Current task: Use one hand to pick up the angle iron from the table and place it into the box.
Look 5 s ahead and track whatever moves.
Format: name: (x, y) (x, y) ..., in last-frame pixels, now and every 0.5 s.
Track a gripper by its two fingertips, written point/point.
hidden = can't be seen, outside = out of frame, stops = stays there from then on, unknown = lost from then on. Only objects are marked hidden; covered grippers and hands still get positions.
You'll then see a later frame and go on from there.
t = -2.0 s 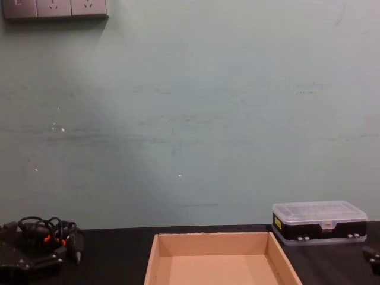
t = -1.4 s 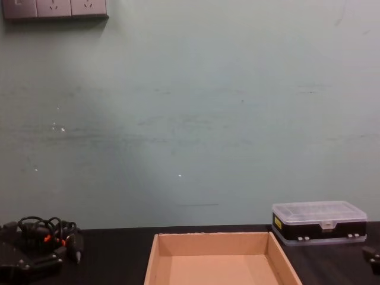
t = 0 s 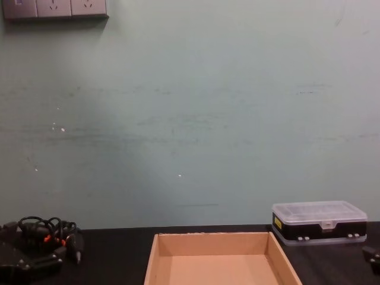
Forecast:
robot's right gripper: (368, 254)/outside (368, 254)/outside (368, 254)/outside (369, 251)/outside (366, 269)/outside outside outside outside outside outside outside

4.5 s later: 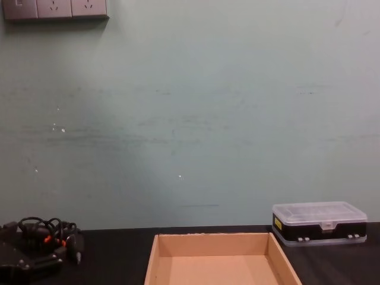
silver angle bracket: hidden hidden hidden hidden (286, 256) (258, 245) (248, 255) (242, 267) stops
robot's right gripper: outside outside outside outside/(334, 277) (265, 265)/(284, 248) (240, 253)/(258, 239) (229, 262)/(248, 250) (225, 263)/(247, 248) (220, 266)/(253, 245) (234, 256)/(269, 233) outside/(308, 280)

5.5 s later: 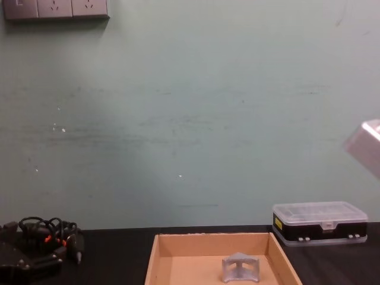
silver angle bracket: hidden hidden hidden hidden hidden hidden (237, 268) (218, 271) (209, 276) hidden hidden
robot's right gripper: outside outside outside outside outside outside (228, 266)/(244, 251) (206, 268)/(222, 256) (198, 278)/(214, 266) (194, 281)/(218, 262) outside/(224, 258)

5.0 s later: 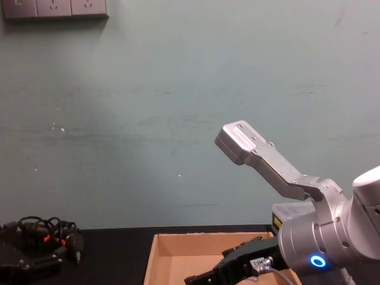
robot's right gripper: outside/(224, 258) (195, 267)/(232, 239) outside/(251, 268) outside outside outside outside outside outside outside/(234, 278) (227, 250)/(248, 236)

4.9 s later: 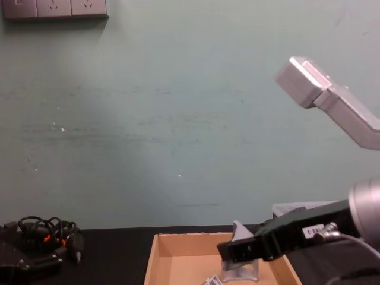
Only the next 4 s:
silver angle bracket: (239, 247) (249, 259) (250, 273) (245, 278) stops
robot's right gripper: (224, 251)/(246, 236) (233, 264)/(254, 250) (236, 276)/(257, 263) (230, 279)/(262, 258) (229, 270)/(265, 247) (263, 227)/(304, 208) (301, 230)/(348, 212) (305, 233)/(352, 216) (304, 233)/(352, 215)

